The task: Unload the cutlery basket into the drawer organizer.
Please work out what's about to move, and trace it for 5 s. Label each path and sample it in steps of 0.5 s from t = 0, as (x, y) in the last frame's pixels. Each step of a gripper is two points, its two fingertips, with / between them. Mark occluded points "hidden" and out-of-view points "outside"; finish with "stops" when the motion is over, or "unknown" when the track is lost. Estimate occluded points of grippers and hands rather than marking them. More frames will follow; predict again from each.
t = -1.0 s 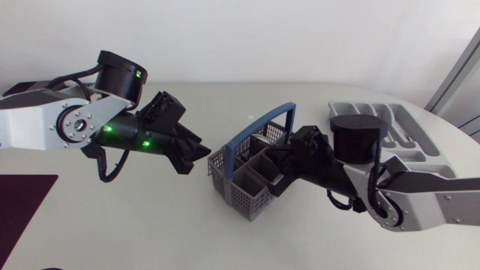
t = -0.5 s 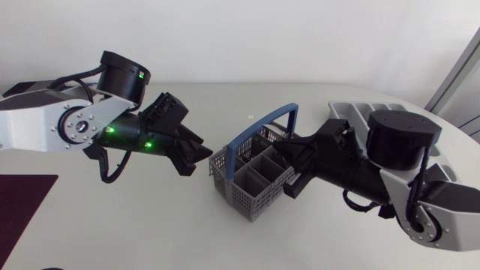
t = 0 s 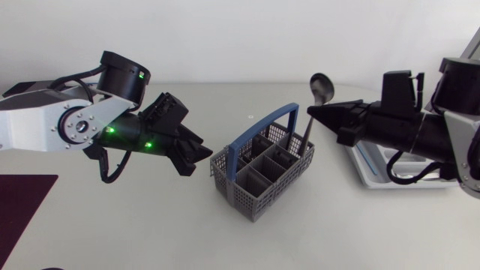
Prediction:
metal spoon: (315, 111) (344, 104) (374, 97) (403, 90) (395, 101) (386, 111) (380, 117) (382, 123) (383, 128) stops
robot's left gripper: (203, 142)/(213, 155) (201, 142)/(210, 155) (199, 142)/(209, 155) (198, 141)/(208, 154) (197, 142)/(207, 155) (196, 142)/(206, 155) (196, 143)/(207, 156) (196, 143)/(206, 157) (193, 141)/(204, 155) (198, 155)/(208, 172) (224, 190)/(228, 202)
robot's right gripper: (307, 110)/(307, 110) (352, 92)/(352, 92) (393, 88)/(393, 88) (398, 88)/(398, 88) (389, 101)/(389, 101) (382, 112)/(382, 112) (372, 119)/(372, 119) (370, 124)/(372, 125) (369, 119)/(373, 120) (337, 124)/(341, 124) (310, 138)/(311, 138)

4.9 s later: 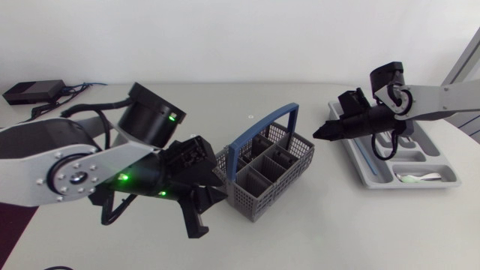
gray cutlery basket with blue handle: (262, 167) (256, 164) (247, 161) (232, 156) (232, 151) stops
robot's left gripper: (222, 186)/(227, 199) (221, 178)/(226, 189) (195, 162)/(200, 171) (180, 154)/(185, 161) (184, 148)/(190, 155) (183, 146)/(189, 153) (180, 145)/(186, 152) (166, 134)/(174, 142) (135, 119)/(157, 139) (106, 125)/(138, 147) (62, 122)/(105, 135)
robot's right gripper: (313, 138)/(315, 137) (303, 150)/(304, 150) (291, 158)/(291, 158) (277, 164)/(277, 164) (277, 157)/(277, 157) (276, 157)/(276, 157) (274, 161)/(274, 161) (295, 149)/(297, 148) (322, 139)/(339, 134) (343, 137)/(378, 128) (361, 145)/(404, 135)

